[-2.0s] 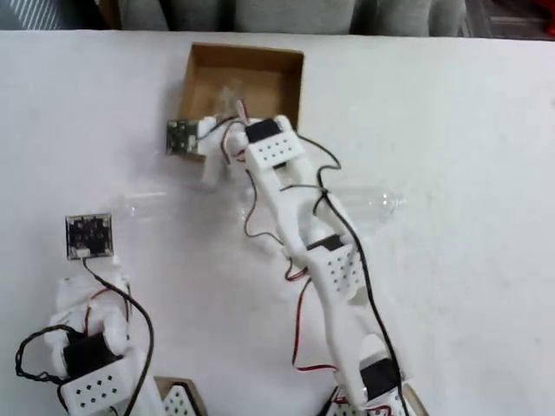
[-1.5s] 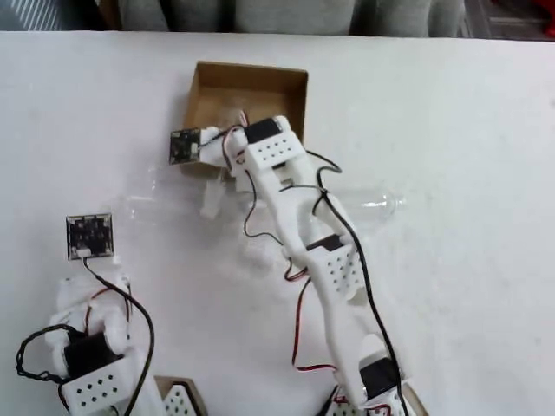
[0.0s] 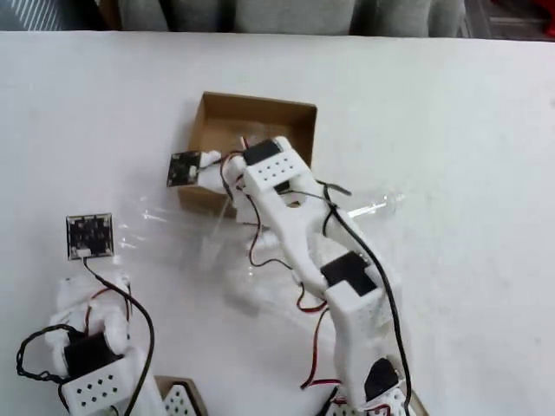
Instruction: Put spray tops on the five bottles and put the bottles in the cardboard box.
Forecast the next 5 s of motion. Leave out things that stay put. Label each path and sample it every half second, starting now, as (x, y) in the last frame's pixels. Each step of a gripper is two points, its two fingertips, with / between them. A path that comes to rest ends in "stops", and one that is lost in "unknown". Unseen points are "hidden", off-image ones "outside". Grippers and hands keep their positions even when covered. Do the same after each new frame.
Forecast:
clear plastic bottle: (271, 296) (271, 296) (271, 296) (271, 296) (271, 296) (271, 296) (271, 296) (271, 297) (271, 305) (272, 327) (277, 339)
white spray top: (213, 241) (214, 244) (214, 244) (214, 244) (214, 244) (222, 248) (224, 249) (226, 249) (232, 251) (229, 249) (243, 247)
left gripper: (106, 286)/(118, 286) (106, 286)/(118, 286) (106, 286)/(118, 286) (106, 286)/(118, 286) (106, 286)/(118, 286) (106, 286)/(118, 286) (102, 289)/(114, 288) (82, 298)/(95, 295) (75, 290)/(87, 288) (135, 279)/(146, 286) (232, 307)/(237, 323)
right gripper: (246, 206)/(251, 198) (243, 193)/(250, 186) (241, 167)/(250, 162) (245, 158)/(254, 155) (248, 169)/(257, 165) (254, 158)/(265, 155) (251, 164)/(261, 159) (257, 244)/(265, 235) (294, 289)/(300, 279) (332, 280)/(337, 271) (430, 267)/(439, 260)

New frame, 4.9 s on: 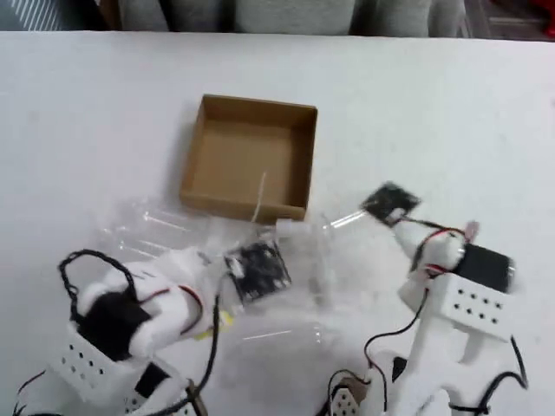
clear plastic bottle: (277, 339) (277, 339) (277, 337) (277, 334) (279, 328) (281, 322) (257, 287) (232, 252) (208, 217) (120, 230) (86, 235)
white spray top: (243, 247) (243, 247) (243, 247) (243, 247) (243, 247) (243, 247) (238, 248) (232, 250) (227, 251) stops
left gripper: (224, 305)/(231, 319) (265, 316)/(264, 341) (292, 314)/(289, 352) (309, 303)/(309, 356) (317, 293)/(319, 345) (310, 296)/(316, 348) (278, 265)/(293, 308) (245, 235)/(271, 268) (212, 204)/(249, 227) (113, 211)/(153, 213) (76, 217)/(113, 209)
right gripper: (416, 264)/(425, 257) (484, 277)/(494, 272) (510, 285)/(520, 281) (507, 289)/(518, 286) (503, 292)/(513, 289) (503, 292)/(513, 289) (493, 288)/(503, 284) (483, 283)/(493, 279) (473, 279)/(483, 275) (379, 252)/(390, 242) (319, 256)/(329, 239)

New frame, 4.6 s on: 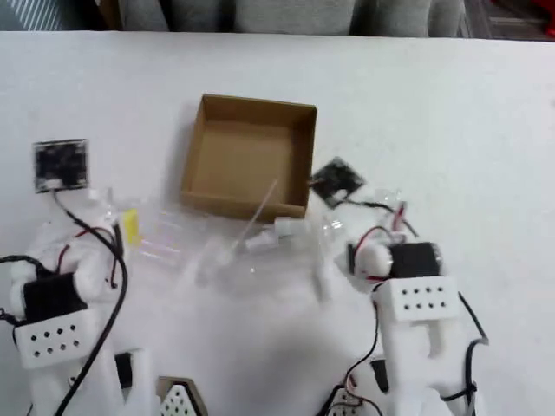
clear plastic bottle: (102, 232) (82, 236) (62, 240) (50, 242) (50, 241) (61, 225) (70, 211) (61, 227) (62, 231) (62, 235) (64, 238)
white spray top: (225, 251) (225, 251) (225, 251) (225, 251) hidden hidden (313, 155) (320, 200) (311, 209) (302, 218) (300, 221)
left gripper: (94, 212)/(134, 210) (72, 218)/(108, 209) (50, 224)/(83, 208) (36, 227)/(67, 207) (36, 226)/(66, 206) (48, 207)/(82, 190) (58, 194)/(95, 179) (45, 214)/(76, 195) (40, 214)/(68, 189) (36, 213)/(60, 184) (35, 215)/(59, 185)
right gripper: (360, 247)/(371, 235) (309, 258)/(318, 240) (258, 269)/(266, 244) (227, 270)/(233, 244) (225, 257)/(231, 238) (252, 201)/(265, 191) (301, 155)/(326, 152) (307, 199)/(331, 194) (299, 210)/(322, 205) (291, 221)/(313, 215) (290, 224)/(311, 219)

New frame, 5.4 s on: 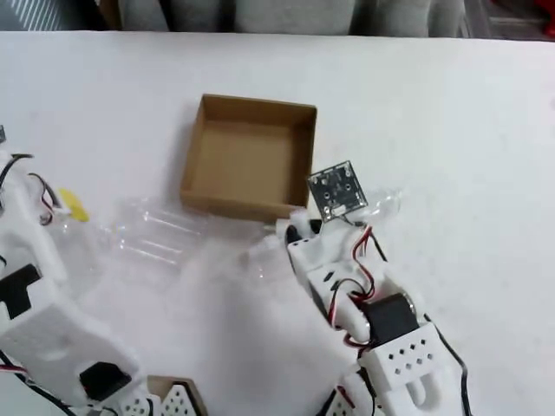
clear plastic bottle: (66, 241) (76, 247) (71, 232) (114, 175) (148, 189) (181, 203) (214, 217) (214, 217) (216, 215) (216, 204) (185, 193)
white spray top: (300, 223) (300, 223) (300, 223) (323, 195) (290, 152) (256, 108) (223, 65) (212, 88) (221, 133) (217, 168) (175, 154)
left gripper: (36, 217)/(62, 189) (50, 225)/(80, 200) (45, 211)/(76, 189) (104, 166)/(147, 163) (137, 174)/(180, 180) (169, 181)/(214, 197) (202, 188)/(248, 214) (203, 188)/(246, 214) (204, 190)/(247, 212) (195, 189)/(252, 197) (167, 169)/(223, 173)
right gripper: (290, 226)/(311, 220) (290, 226)/(311, 220) (290, 226)/(311, 220) (311, 190)/(333, 186) (274, 148)/(303, 141) (237, 105)/(273, 96) (200, 63)/(243, 50) (192, 83)/(228, 71) (201, 129)/(236, 114) (202, 159)/(248, 132) (256, 170)/(271, 164)

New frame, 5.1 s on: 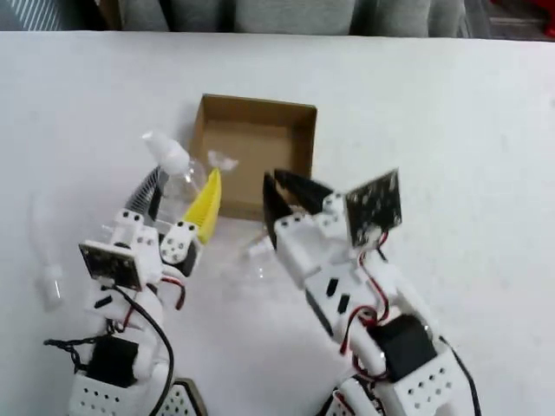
clear plastic bottle: (179, 191) (185, 158) (240, 165) (228, 180) (224, 183) (226, 168) (216, 114) (215, 95) (219, 100) (218, 104) (215, 107)
white spray top: (166, 152) (172, 112) (237, 117) (219, 135) (209, 149) (206, 142) (200, 84) (199, 62) (205, 70) (206, 74) (204, 76)
left gripper: (161, 166)/(217, 168) (167, 135)/(220, 140) (223, 143)/(278, 154) (211, 157)/(267, 170) (202, 166)/(263, 177) (201, 155)/(263, 161) (195, 99)/(247, 103) (198, 81)/(238, 84) (203, 86)/(241, 88) stops
right gripper: (266, 172)/(276, 170) (229, 228)/(236, 223) (227, 227)/(235, 221) (227, 227)/(235, 221) (227, 227)/(235, 221) (236, 220)/(243, 214) (252, 209)/(259, 205) (272, 206)/(279, 203) (280, 208)/(287, 205) stops

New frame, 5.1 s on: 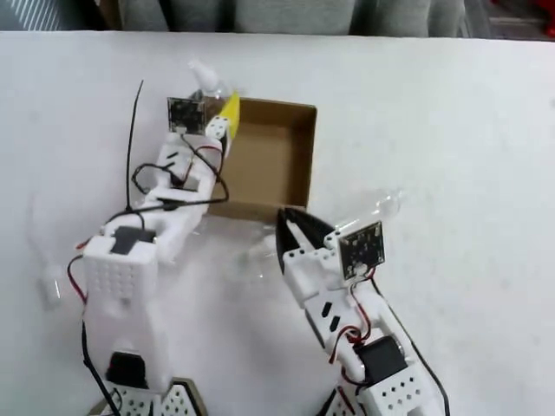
left gripper: (201, 89)/(238, 91) (200, 89)/(236, 91) (199, 89)/(235, 91) (198, 90)/(240, 94) (197, 92)/(251, 101) (196, 94)/(263, 108) (187, 100)/(257, 119) (167, 123)/(245, 148) (147, 151)/(219, 173) (131, 179)/(185, 192) (115, 207)/(152, 211)

